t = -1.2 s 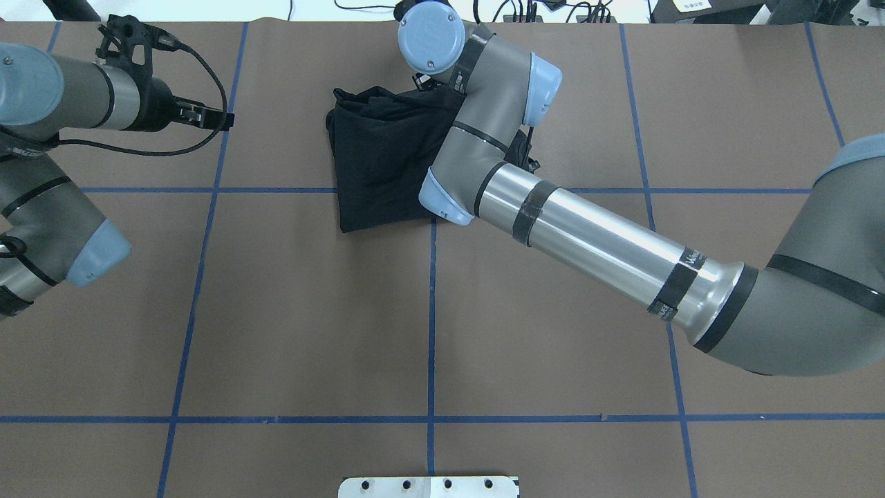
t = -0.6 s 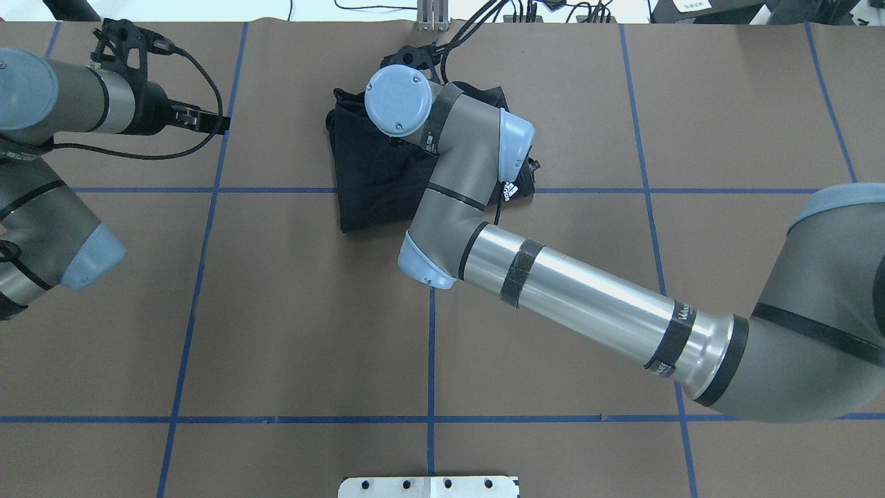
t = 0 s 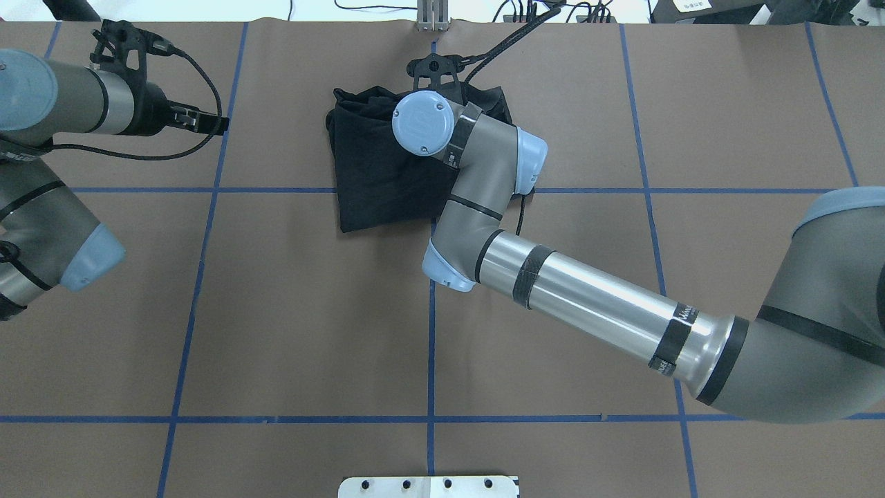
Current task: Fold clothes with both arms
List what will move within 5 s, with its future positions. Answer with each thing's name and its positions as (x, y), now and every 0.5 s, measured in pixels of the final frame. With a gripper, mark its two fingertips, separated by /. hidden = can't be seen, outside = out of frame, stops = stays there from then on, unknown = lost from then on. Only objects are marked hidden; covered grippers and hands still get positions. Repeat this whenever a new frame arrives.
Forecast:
robot's left gripper: (178, 108)/(225, 123) (177, 108)/(225, 123) (168, 111)/(216, 127) (87, 115)/(140, 137) outside outside outside outside outside outside outside
robot's right gripper: (451, 125)/(460, 124) (485, 75)/(485, 75) (471, 48)/(472, 48) (497, 100)/(517, 101) (597, 147)/(651, 141) (770, 194)/(824, 181) outside outside outside outside outside

